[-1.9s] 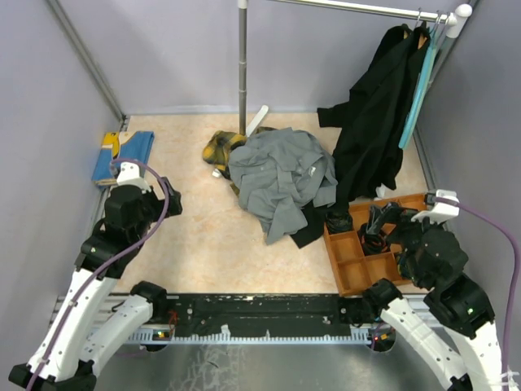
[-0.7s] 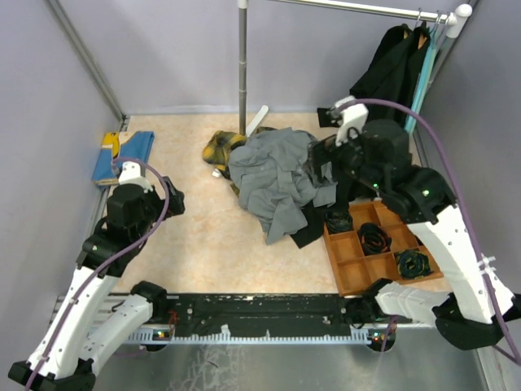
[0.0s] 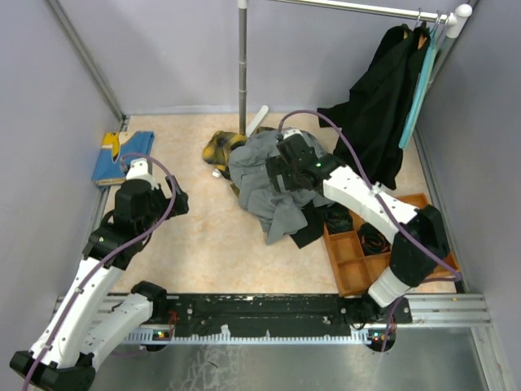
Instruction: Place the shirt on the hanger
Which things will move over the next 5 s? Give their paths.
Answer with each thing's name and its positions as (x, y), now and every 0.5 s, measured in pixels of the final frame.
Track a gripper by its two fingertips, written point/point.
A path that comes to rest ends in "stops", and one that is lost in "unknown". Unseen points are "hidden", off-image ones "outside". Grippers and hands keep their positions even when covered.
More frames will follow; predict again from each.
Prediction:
grey button-up shirt: (282, 177) (282, 177) (282, 173) (261, 176) (245, 202) (242, 211) (242, 210) (242, 209) (241, 206) (221, 185) (189, 159)
robot's left gripper: (157, 201)/(186, 194) (159, 201)/(188, 195) (159, 201)/(188, 195) (154, 201)/(183, 195) (140, 203)/(169, 193) (164, 209)/(191, 200) (145, 203)/(171, 189) (115, 209)/(142, 193) (110, 214)/(135, 198) (115, 213)/(141, 200) (130, 208)/(157, 196)
robot's right gripper: (275, 187)/(302, 179) (283, 179)/(289, 178) (285, 148)/(285, 148) (253, 92)/(253, 92) (220, 172)/(237, 158) (266, 210)/(289, 195) (222, 264)/(235, 236) (202, 262)/(206, 233) (210, 238)/(210, 238) (184, 171)/(184, 171) (146, 104)/(146, 104)

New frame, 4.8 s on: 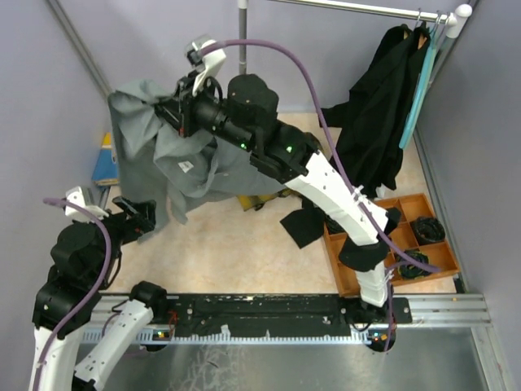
grey button-up shirt: (181, 153) (207, 173) (234, 194) (245, 202) (245, 202) (245, 202) (239, 193) (228, 175) (229, 168) (248, 177) (248, 176)
robot's left gripper: (127, 211)/(153, 200) (151, 195)/(179, 186) (189, 198)/(214, 195) (194, 215)/(217, 211) (192, 213)/(215, 209) (191, 213)/(214, 209) (184, 211)/(207, 207) (175, 200)/(200, 198) (192, 193)/(212, 199) (200, 191)/(220, 194) (231, 201)/(246, 203)
robot's right gripper: (150, 107)/(150, 107) (205, 137)/(205, 137) (271, 170)/(294, 167) (285, 206)/(303, 186) (284, 224)/(285, 199) (283, 218)/(281, 206) (261, 157)/(261, 157) (232, 82)/(232, 82) (206, 69)/(206, 69) (247, 65)/(247, 65) (248, 68)/(248, 68)

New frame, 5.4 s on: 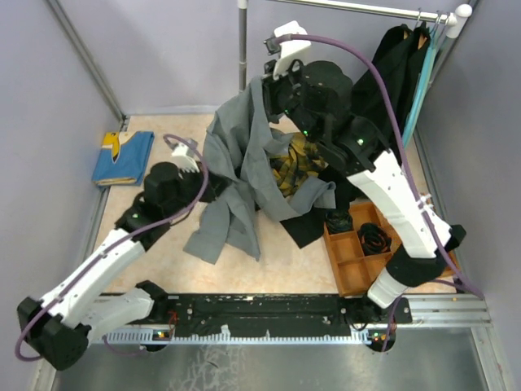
grey button-up shirt: (246, 169) (224, 136) (198, 130) (212, 166) (232, 203) (230, 202) (230, 202) (230, 192) (234, 156) (246, 143) (260, 205)
robot's left gripper: (230, 179)/(230, 179) (173, 97)/(173, 97) (138, 35)/(138, 35) (199, 118)/(202, 118) (190, 152)/(215, 152) (233, 224)/(257, 230) (248, 232)/(270, 233) (222, 215)/(222, 215) (163, 115)/(163, 115) (140, 38)/(140, 38) (203, 153)/(203, 153)
robot's right gripper: (261, 77)/(261, 77) (256, 72)/(256, 72) (188, 128)/(188, 128) (278, 141)/(278, 141) (274, 160)/(274, 160) (268, 145)/(268, 145) (267, 146)/(267, 146) (274, 140)/(274, 140) (282, 89)/(282, 89) (298, 49)/(298, 49) (274, 131)/(274, 131)

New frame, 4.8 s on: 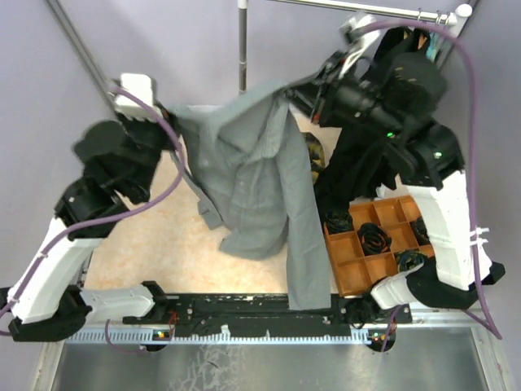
grey button-up shirt: (259, 178) (260, 232) (259, 233) (260, 228) (260, 227) (260, 227) (260, 229) (260, 232) (260, 232) (259, 211) (256, 156)
robot's left gripper: (176, 109)/(176, 109) (204, 194)/(216, 195) (195, 180)/(223, 182) (211, 192)/(240, 194) (212, 186)/(233, 183) (222, 184)/(229, 183) (226, 179)/(226, 179) (232, 193)/(232, 193) (236, 197)/(236, 197) (232, 193)/(232, 193) (204, 82)/(204, 82)
robot's right gripper: (279, 90)/(279, 90) (279, 182)/(279, 182) (276, 169)/(276, 169) (268, 154)/(268, 154) (267, 157)/(267, 157) (264, 155)/(264, 155) (269, 163)/(286, 161) (287, 190)/(311, 186) (280, 194)/(299, 191) (279, 175)/(280, 175) (270, 49)/(270, 49)

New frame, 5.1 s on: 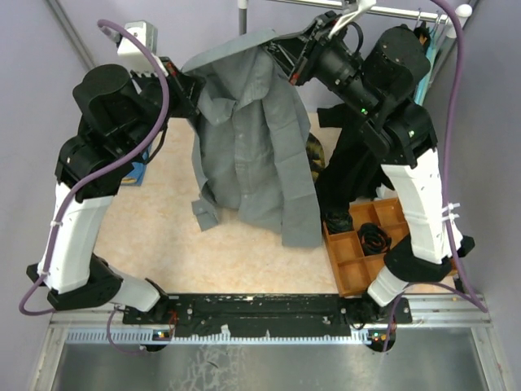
grey button-up shirt: (255, 139) (255, 174) (255, 208) (255, 230) stops
robot's left gripper: (200, 77)/(200, 77) (202, 121)/(202, 121) (227, 224)/(227, 224) (218, 214)/(235, 216) (207, 208)/(232, 211) (198, 211)/(227, 214) (205, 214)/(229, 217) stops
robot's right gripper: (263, 40)/(263, 40) (271, 111)/(271, 111) (281, 209)/(281, 209) (277, 196)/(301, 194) (287, 180)/(314, 174) (349, 77)/(380, 79) (445, 76)/(461, 88) (447, 73)/(450, 79) (442, 64)/(445, 68) (436, 69)/(439, 74) (431, 68)/(433, 72)

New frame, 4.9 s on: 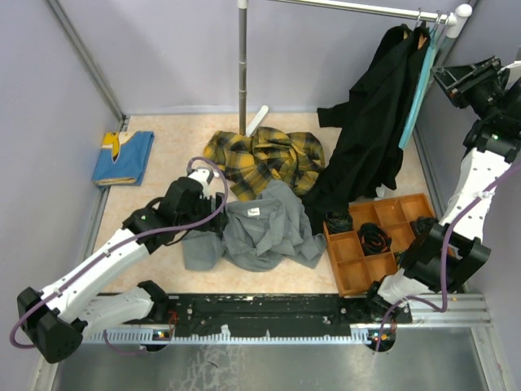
green hanger: (421, 87) (420, 87) (419, 87) (418, 86) (418, 86) (419, 89) (419, 91) (406, 106) (392, 121) (351, 148) (300, 177)
robot's left gripper: (205, 215)/(228, 219) (205, 215)/(228, 219) (205, 215)/(228, 219) (205, 215)/(228, 219) (205, 216)/(228, 219) (205, 216)/(228, 219) (205, 216)/(228, 219) (206, 216)/(229, 220) (201, 212)/(228, 218) (191, 201)/(218, 208) (190, 163)/(217, 189)
robot's right gripper: (431, 68)/(433, 73) (429, 69)/(431, 73) (424, 71)/(425, 73) (421, 69)/(421, 69) (423, 66)/(423, 66) (429, 65)/(429, 65) (423, 76)/(423, 76) (418, 89)/(418, 89) (384, 120)/(384, 120) (337, 161)/(337, 161) (292, 170)/(292, 170)

